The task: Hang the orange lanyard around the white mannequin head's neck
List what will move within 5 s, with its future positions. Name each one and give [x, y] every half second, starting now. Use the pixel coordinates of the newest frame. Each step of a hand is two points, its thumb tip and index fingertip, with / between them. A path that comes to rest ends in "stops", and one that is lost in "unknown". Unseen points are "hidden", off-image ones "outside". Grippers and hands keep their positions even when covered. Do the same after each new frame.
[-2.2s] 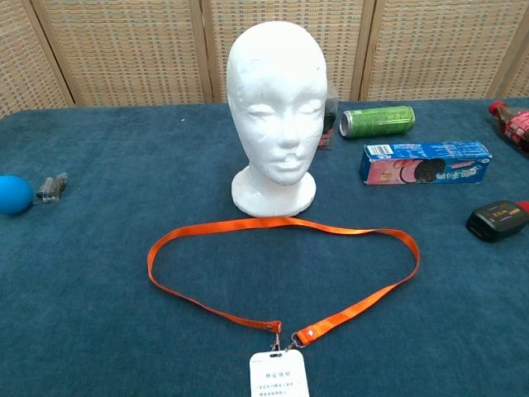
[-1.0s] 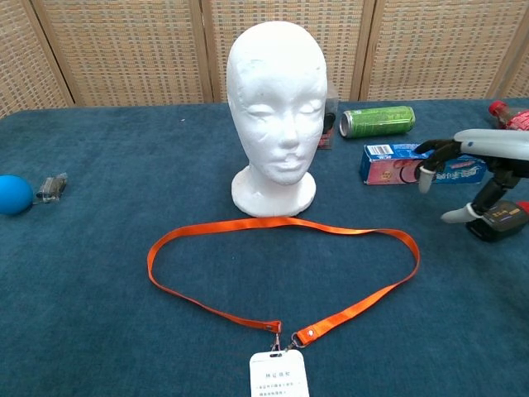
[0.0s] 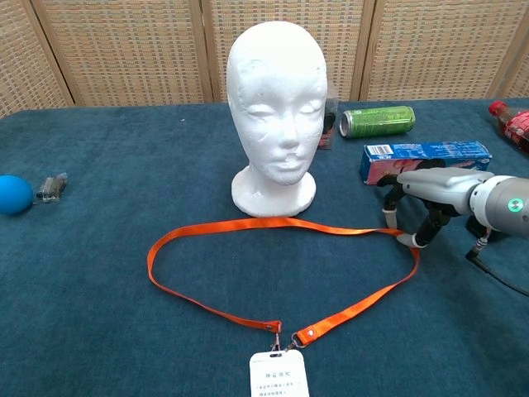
orange lanyard with white badge: [282, 298] [282, 297] [283, 294] [283, 293] [284, 292] [286, 290] [288, 289] [290, 289] [292, 290] [290, 276] [289, 196]
left robot hand: outside outside outside [88, 204]/[112, 162] [146, 227]/[163, 199] [175, 234]/[187, 214] [187, 225]/[194, 208] [193, 223]/[192, 213] [188, 226]/[180, 220] [175, 198]/[162, 192] [160, 103]/[142, 96]
right robot hand: [398, 237]/[393, 227] [391, 235]/[389, 228] [392, 222]/[389, 215] [394, 212]/[392, 204] [393, 208]/[391, 200] [393, 206]/[390, 198] [391, 206]/[389, 198] [389, 207]/[387, 199] [398, 210]/[395, 202] [405, 180]/[401, 171] [401, 54]/[397, 43]

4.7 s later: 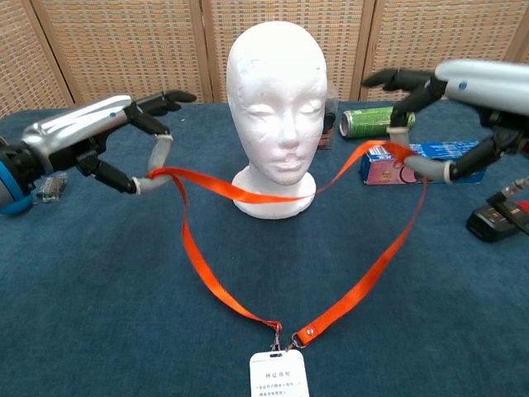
orange lanyard with white badge: [288, 266] [288, 162] [284, 114] [278, 98] [273, 131] [270, 181] [269, 205] stops
left robot hand: [169, 177]/[154, 171] [157, 65]/[138, 57] [155, 12]/[136, 2] outside [151, 57]/[158, 28] [145, 58]/[147, 11] [89, 61]/[83, 0] outside outside outside outside
right robot hand: [406, 160]/[401, 151] [400, 19]/[395, 7] outside outside [364, 7]/[364, 0] [370, 12]/[369, 0] outside outside [478, 222]/[417, 178] [417, 251]/[362, 212] [353, 276]/[310, 244]

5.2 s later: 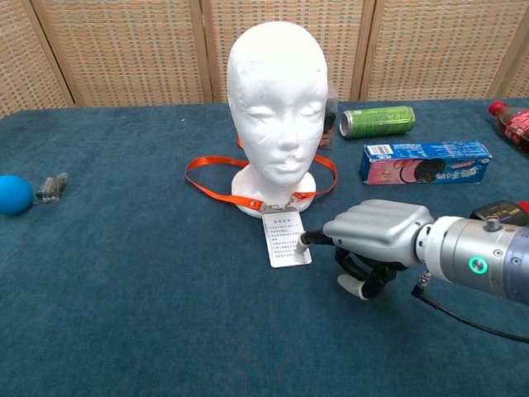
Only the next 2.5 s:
orange lanyard with white badge: [269, 207] [267, 222] [274, 257] [288, 288] stops
right robot hand: [340, 280]/[301, 250] [345, 308]/[302, 282] [374, 366]/[317, 340] [408, 369]/[345, 363] [436, 191]/[369, 173] outside

